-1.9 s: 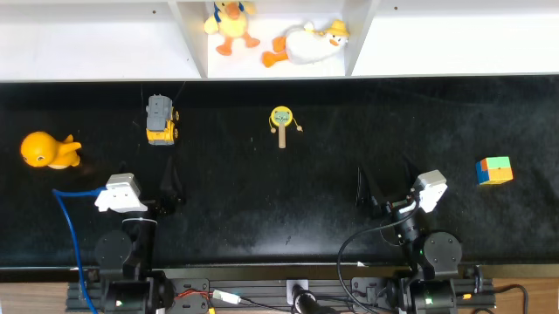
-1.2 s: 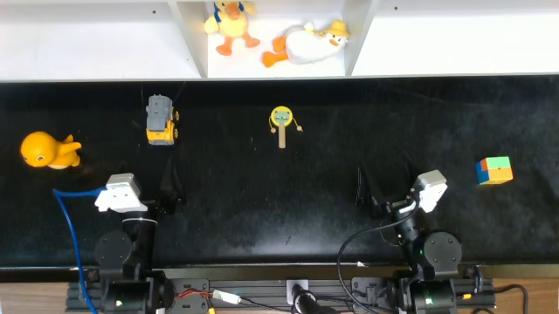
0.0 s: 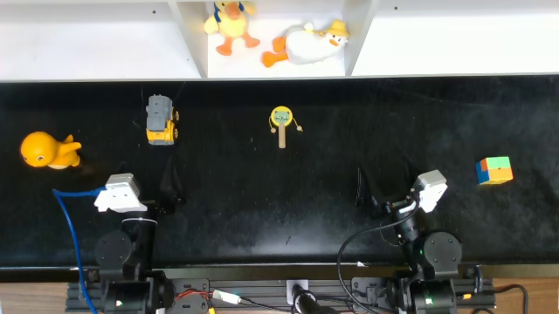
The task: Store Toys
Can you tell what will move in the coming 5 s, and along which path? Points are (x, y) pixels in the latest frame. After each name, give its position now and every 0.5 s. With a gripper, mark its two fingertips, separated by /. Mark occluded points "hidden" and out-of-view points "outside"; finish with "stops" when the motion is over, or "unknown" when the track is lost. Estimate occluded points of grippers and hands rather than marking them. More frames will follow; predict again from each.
orange rubber dinosaur toy: (50, 151) (50, 151) (50, 151) (50, 151) (50, 151) (50, 151) (50, 151) (50, 151) (50, 151) (45, 147) (51, 98)
robot's left gripper: (127, 161)/(170, 157) (122, 168)/(165, 162) (58, 183)/(110, 158) (14, 178)/(69, 151) outside/(40, 158) outside/(39, 149) outside/(42, 153) (2, 172)/(49, 156) (15, 157)/(59, 147) (31, 147)/(42, 144) (38, 95)/(40, 94)

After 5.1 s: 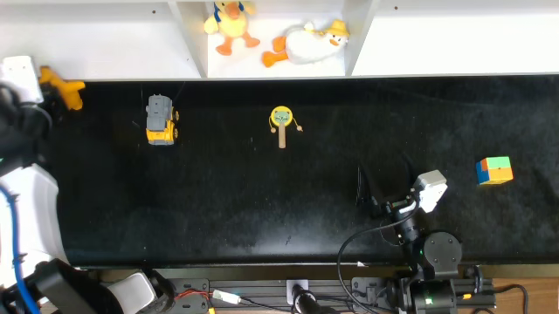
orange rubber dinosaur toy: (52, 88) (38, 58) (48, 50) (47, 41) stops
robot's left gripper: (44, 85)/(46, 85) (27, 58)/(30, 57) (40, 48)/(42, 48) (42, 37)/(44, 37) (23, 37)/(71, 31) (23, 34)/(71, 28) (23, 44)/(72, 37) (25, 78)/(75, 69) (77, 101)/(126, 98) (129, 123)/(173, 125) (140, 126)/(180, 126)

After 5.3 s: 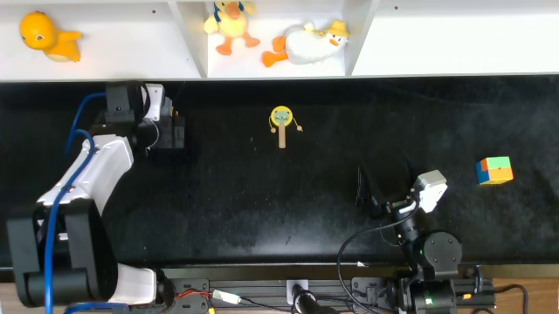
yellow and gray toy truck: (162, 120) (161, 120) (157, 104) (150, 78) (144, 52) (144, 45) stops
robot's left gripper: (143, 127)/(181, 127) (150, 126)/(174, 126) (140, 122)/(165, 121) (131, 73)/(158, 72) (131, 56)/(157, 56) (133, 49)/(159, 49) (135, 49)/(160, 49) (128, 52)/(170, 51) (113, 57)/(159, 56) (109, 126)/(161, 124) (112, 148)/(164, 147)

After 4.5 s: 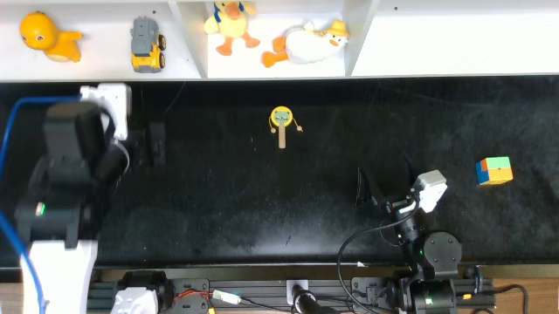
robot's left gripper: (109, 126)/(161, 124) (112, 148)/(164, 147) (110, 163)/(157, 156) (117, 166)/(161, 159) (116, 164)/(160, 157) (128, 161)/(172, 157) stops
robot's right gripper: (361, 165)/(403, 154) (361, 165)/(403, 154) (361, 165)/(403, 154) (361, 165)/(403, 154) (361, 165)/(403, 154) (361, 165)/(403, 154) (361, 165)/(403, 154) (361, 165)/(403, 154) (346, 177)/(380, 160) (345, 187)/(381, 170) (350, 149)/(393, 144)

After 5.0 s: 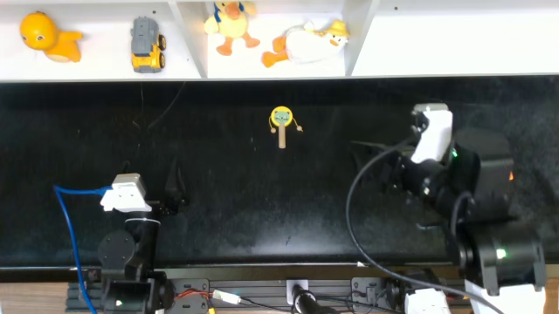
yellow rattle drum: (282, 122) (282, 122) (282, 122) (282, 122) (282, 122) hidden hidden hidden hidden hidden (408, 64)
robot's right gripper: (350, 149)/(393, 144) (287, 147)/(332, 136) (270, 130)/(312, 125) (270, 141)/(308, 136) (267, 145)/(302, 141) (269, 146)/(298, 143) (274, 144)/(290, 142) (280, 145)/(285, 144) (289, 155)/(294, 154) (352, 147)/(358, 148) (401, 113)/(407, 114)

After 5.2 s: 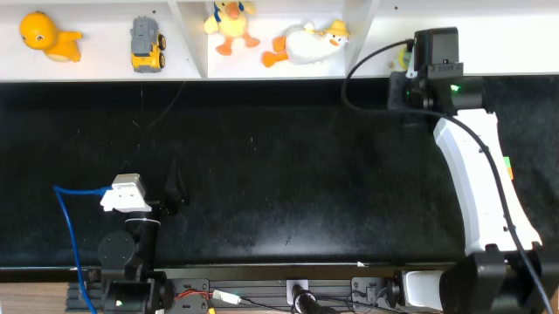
yellow rattle drum: (408, 64) (399, 51) (393, 42) (390, 41) stops
robot's right gripper: (404, 90)/(410, 90) (394, 74)/(400, 74) (391, 63)/(396, 62) (379, 64)/(410, 64) (426, 103)/(471, 125) (527, 172)/(540, 220) (519, 157)/(527, 202) (496, 155)/(507, 196) (486, 160)/(499, 199) (493, 161)/(504, 190) (495, 165)/(503, 185)

